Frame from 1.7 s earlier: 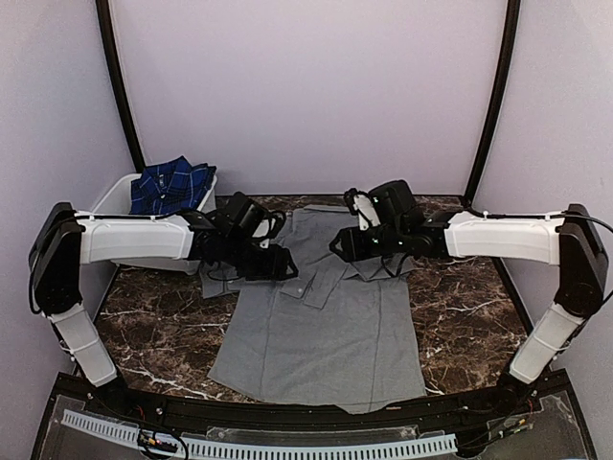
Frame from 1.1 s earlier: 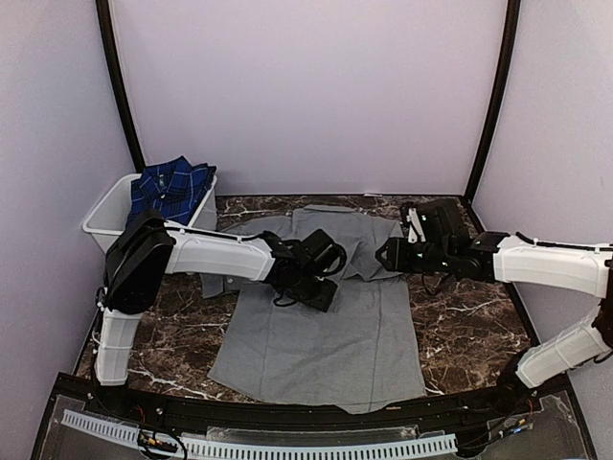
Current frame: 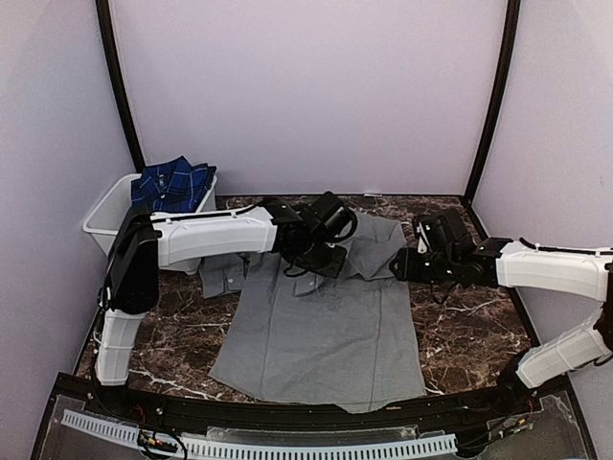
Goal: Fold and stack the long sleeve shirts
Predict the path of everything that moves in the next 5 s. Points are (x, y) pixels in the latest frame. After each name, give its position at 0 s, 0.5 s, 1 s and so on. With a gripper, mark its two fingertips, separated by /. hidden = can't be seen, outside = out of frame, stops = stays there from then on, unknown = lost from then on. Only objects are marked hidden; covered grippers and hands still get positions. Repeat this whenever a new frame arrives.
grey long sleeve shirt: (318, 305) (316, 300) (315, 301) (320, 295) (324, 293) (327, 291) (328, 291) (327, 290) (320, 285) (308, 281) (305, 281)
robot's left gripper: (329, 265)/(330, 266) (277, 189)/(277, 189) (263, 192)/(263, 192) (259, 183)/(259, 183) (254, 181)/(254, 181) (260, 180)/(260, 180) (262, 178)/(263, 178) (263, 178)/(263, 178) (259, 157)/(259, 157) (222, 156)/(223, 156) (215, 160)/(216, 160)
robot's right gripper: (391, 265)/(409, 268) (401, 283)/(418, 286) (397, 297)/(410, 300) (413, 282)/(413, 282) (419, 291)/(432, 295) (434, 323)/(448, 330) (442, 348)/(453, 355) (445, 349)/(445, 349) (414, 326)/(414, 326) (368, 341)/(368, 341) (362, 351)/(362, 351)

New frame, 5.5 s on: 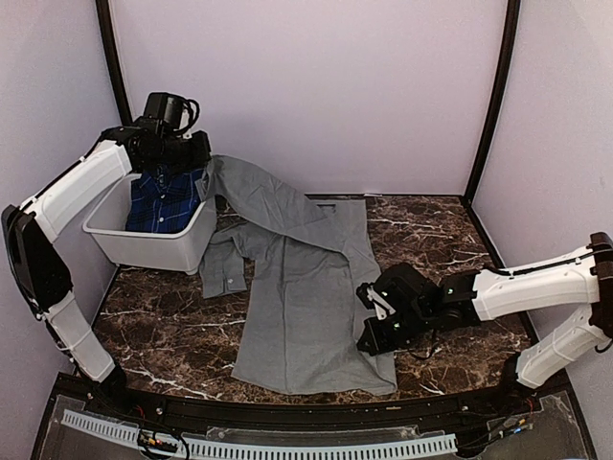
grey long sleeve shirt: (301, 282) (300, 286) (301, 289) (301, 289) (301, 289) (301, 291) (303, 294) (304, 295) stops
robot's left gripper: (208, 158)/(208, 157) (209, 166)/(209, 166) (203, 186)/(203, 186) (203, 191)/(203, 190) (193, 187)/(194, 187) (203, 195)/(203, 195) (221, 205)/(221, 205) (236, 203)/(236, 203) (281, 217)/(281, 217) (341, 273)/(341, 273) (368, 294)/(369, 294)
robot's right gripper: (359, 347)/(359, 347) (358, 364)/(358, 364) (341, 333)/(353, 331) (365, 232)/(371, 234) (354, 223)/(358, 225) (349, 219)/(352, 221) (352, 215)/(357, 218) (359, 244)/(363, 246) (363, 267)/(366, 269) (379, 239)/(384, 241) (391, 254)/(397, 256)

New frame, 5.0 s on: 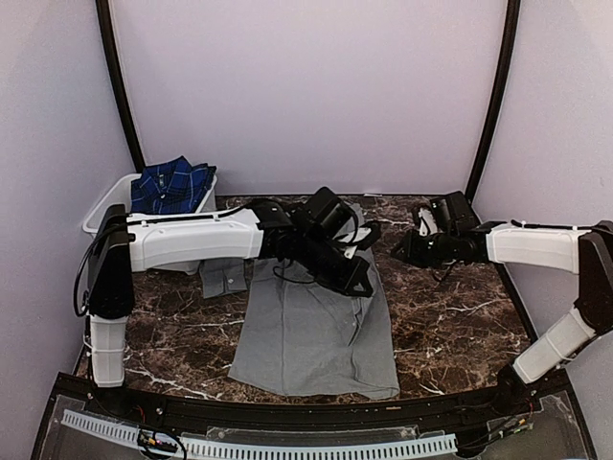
robot's left gripper: (370, 294)/(370, 294) (361, 307)/(373, 311) (302, 278)/(319, 277) (300, 274)/(316, 271) (303, 277)/(318, 274) (302, 278)/(314, 276) (302, 278)/(312, 276) (303, 274)/(308, 273) (298, 274)/(305, 273) (308, 263)/(317, 262) (326, 247)/(334, 246)
robot's right gripper: (392, 253)/(397, 255) (398, 266)/(405, 268) (384, 294)/(395, 293) (360, 342)/(374, 336) (361, 358)/(375, 350) (371, 352)/(371, 352) (366, 347)/(366, 347) (355, 351)/(355, 351) (346, 359)/(348, 358) (338, 316)/(352, 312) (344, 301)/(353, 302)

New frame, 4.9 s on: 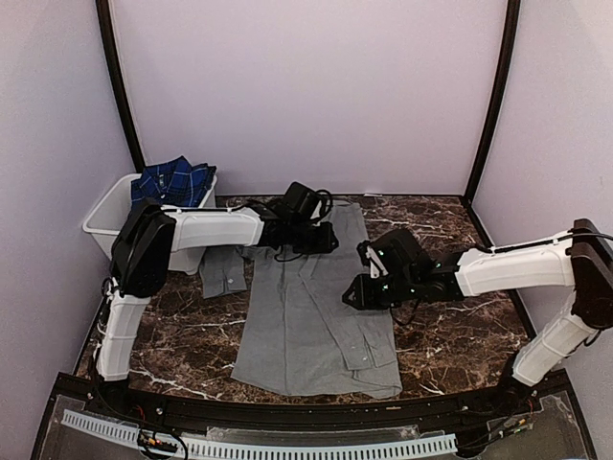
grey long sleeve shirt: (309, 299) (309, 298) (309, 298) (310, 298) (311, 297) (311, 297) (311, 297) (319, 297) (330, 296) (342, 296) (344, 293)
robot's left gripper: (327, 245)/(336, 244) (324, 244)/(333, 243) (330, 230)/(340, 229) (332, 226)/(341, 223) (334, 221)/(346, 216) (302, 200)/(316, 194) (279, 287)/(296, 285) (271, 308)/(289, 308) (285, 324)/(303, 328) (300, 335)/(318, 340) (247, 277)/(270, 276)
robot's right gripper: (343, 299)/(352, 300) (351, 323)/(358, 325) (350, 325)/(357, 326) (352, 328)/(359, 329) (356, 328)/(363, 329) (334, 252)/(342, 254) (326, 224)/(331, 227) (332, 218)/(336, 222) (349, 219)/(352, 222) (368, 220)/(371, 224) (364, 208)/(372, 216)

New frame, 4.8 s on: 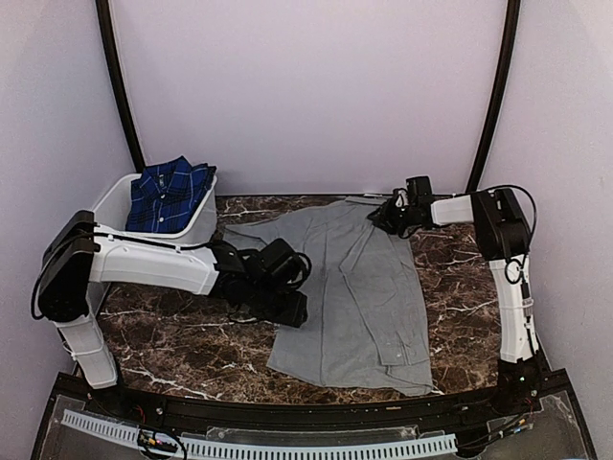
robot's left gripper: (283, 313)/(305, 316) (216, 270)/(240, 268) (210, 275)/(233, 272) (222, 277)/(234, 275) (227, 262)/(228, 262) (220, 230)/(230, 229) (228, 268)/(259, 268) (232, 273)/(259, 273) (241, 268)/(243, 268) (223, 217)/(225, 217) (262, 205)/(264, 206)
robot's right gripper: (369, 217)/(374, 223) (356, 189)/(366, 197) (351, 194)/(361, 200) (354, 200)/(365, 205) (354, 202)/(366, 207) (356, 205)/(368, 209) (357, 212)/(369, 216) (357, 216)/(369, 219) (358, 214)/(370, 218) (362, 205)/(374, 209) (367, 204)/(380, 207)

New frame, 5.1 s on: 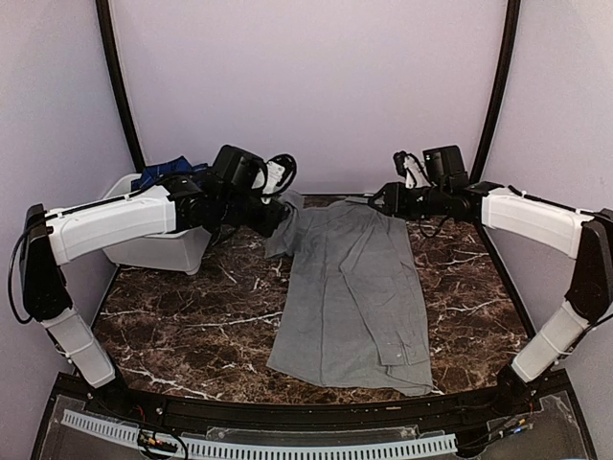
grey long sleeve shirt: (351, 294) (352, 297) (354, 298) (354, 299) (354, 299) (354, 299) (354, 299) (354, 298) (343, 288) (343, 276) (353, 276)
robot's left gripper: (281, 214)/(283, 214) (331, 277)/(332, 278) (360, 294)/(364, 297) (344, 288)/(364, 297) (287, 281)/(310, 285) (256, 313)/(277, 316) (263, 348)/(279, 349) (270, 365)/(276, 365) (243, 333)/(243, 333) (249, 314)/(249, 314) (287, 330)/(287, 331)
robot's right gripper: (368, 204)/(381, 207) (371, 246)/(385, 247) (378, 252)/(392, 252) (377, 278)/(397, 278) (368, 304)/(391, 301) (381, 315)/(386, 315) (380, 301)/(380, 301) (367, 253)/(367, 253) (358, 181)/(358, 181) (358, 129)/(358, 129) (401, 116)/(401, 116)

